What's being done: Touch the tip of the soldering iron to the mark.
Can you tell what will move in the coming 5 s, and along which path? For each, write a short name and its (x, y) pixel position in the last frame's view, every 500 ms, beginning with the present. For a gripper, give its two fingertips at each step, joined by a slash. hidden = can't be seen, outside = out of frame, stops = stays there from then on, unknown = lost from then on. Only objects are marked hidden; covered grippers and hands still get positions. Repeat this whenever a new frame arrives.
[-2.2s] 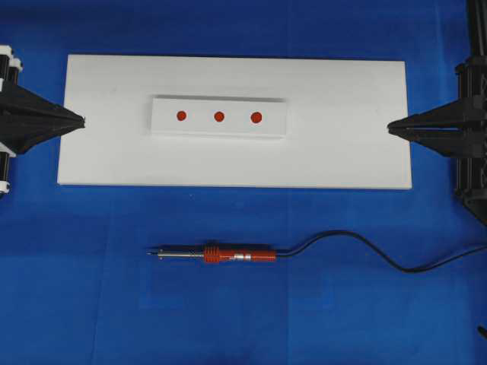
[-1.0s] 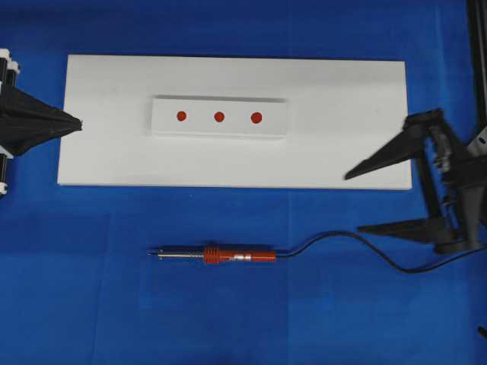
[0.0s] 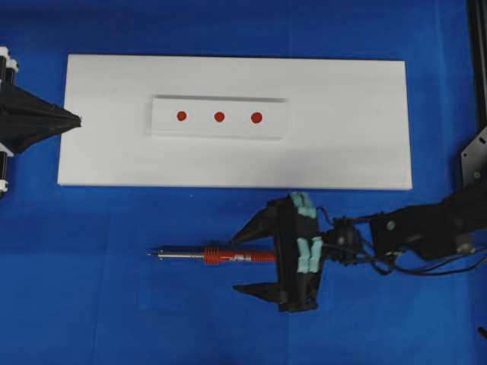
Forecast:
red-handled soldering iron: (214, 255) (214, 255) (215, 252) (219, 257) (227, 258) (232, 230) (237, 166) (244, 104) (253, 97) (262, 101) (255, 106)
robot's right gripper: (238, 292)/(237, 240) (228, 287)/(234, 240) (234, 261)/(234, 255) (236, 265)/(237, 258) (255, 263)/(254, 255) (256, 248)/(255, 241) (260, 168)/(261, 161) (266, 106)/(267, 99) (276, 106)/(277, 99) (284, 108)/(285, 101) (284, 108)/(285, 101)

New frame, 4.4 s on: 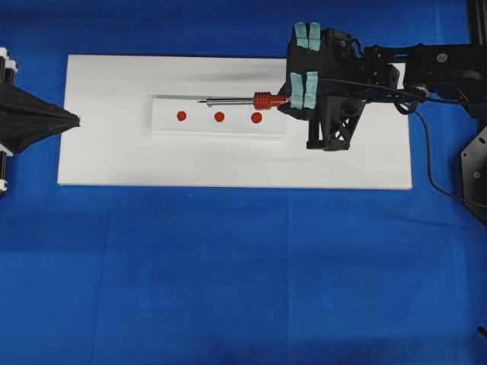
red-handled soldering iron: (263, 100) (256, 105) (249, 110) (242, 114) (241, 115) (241, 116) (241, 116) (243, 113) (249, 103) (255, 92) (280, 95)
robot's right gripper: (284, 108)/(285, 101) (284, 108)/(285, 101) (271, 114)/(272, 108) (260, 120)/(261, 114) (261, 121)/(261, 115) (261, 121)/(262, 115) (261, 122)/(262, 115) (261, 122)/(262, 115) (262, 120)/(263, 114) (277, 97)/(278, 90) (296, 102)/(297, 95)

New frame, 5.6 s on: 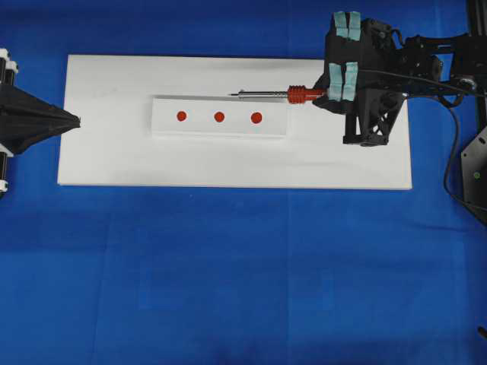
red-handled soldering iron: (298, 94) (296, 96) (292, 99) (283, 110) (280, 116) (280, 116) (280, 116) (281, 115) (284, 104) (295, 91) (314, 96)
robot's right gripper: (319, 102)/(320, 95) (319, 102)/(320, 95) (313, 107)/(314, 101) (299, 118)/(300, 112) (300, 123)/(301, 116) (300, 123)/(301, 116) (300, 123)/(301, 116) (300, 123)/(301, 116) (304, 110)/(305, 103) (308, 98)/(309, 91) (346, 106)/(347, 99)

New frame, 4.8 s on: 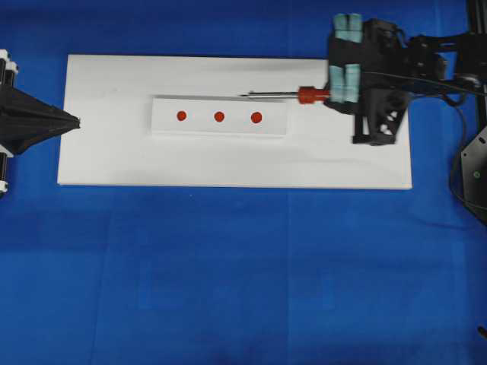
red-handled soldering iron: (308, 95) (324, 97) (331, 102) (325, 108) (319, 115) (318, 117) (318, 118) (318, 118) (321, 112) (326, 101) (332, 132)
robot's right gripper: (328, 103)/(329, 96) (355, 107)/(356, 100) (355, 107)/(356, 100) (351, 113)/(352, 106) (340, 123)/(340, 117) (339, 125)/(340, 119) (339, 125)/(340, 119) (339, 125)/(340, 119) (339, 124)/(339, 118) (351, 106)/(351, 99) (350, 134)/(352, 127)

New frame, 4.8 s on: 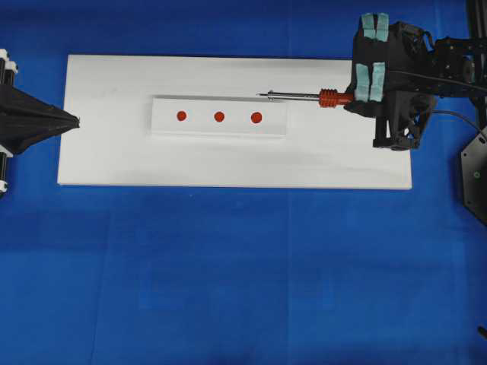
red-handled soldering iron: (330, 98) (336, 183) (337, 225) (283, 242) (218, 242) (212, 257) (212, 260) (213, 262) stops
robot's right gripper: (350, 108)/(351, 102) (358, 188)/(358, 181) (360, 232)/(361, 225) (305, 246)/(306, 239) (238, 249)/(240, 241) (233, 259)/(234, 252) (228, 270)/(229, 263) (229, 268)/(230, 261) (227, 292)/(233, 244) (238, 294)/(244, 240) (231, 239)/(240, 186)

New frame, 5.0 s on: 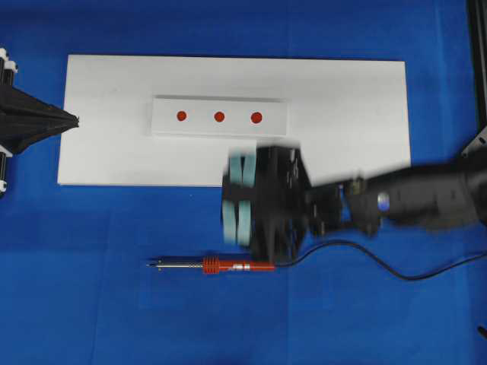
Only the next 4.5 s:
robot's right gripper: (231, 227)/(240, 175) (237, 151)/(251, 100) (329, 143)/(340, 87) (404, 151)/(409, 96) (406, 164)/(408, 114) stops

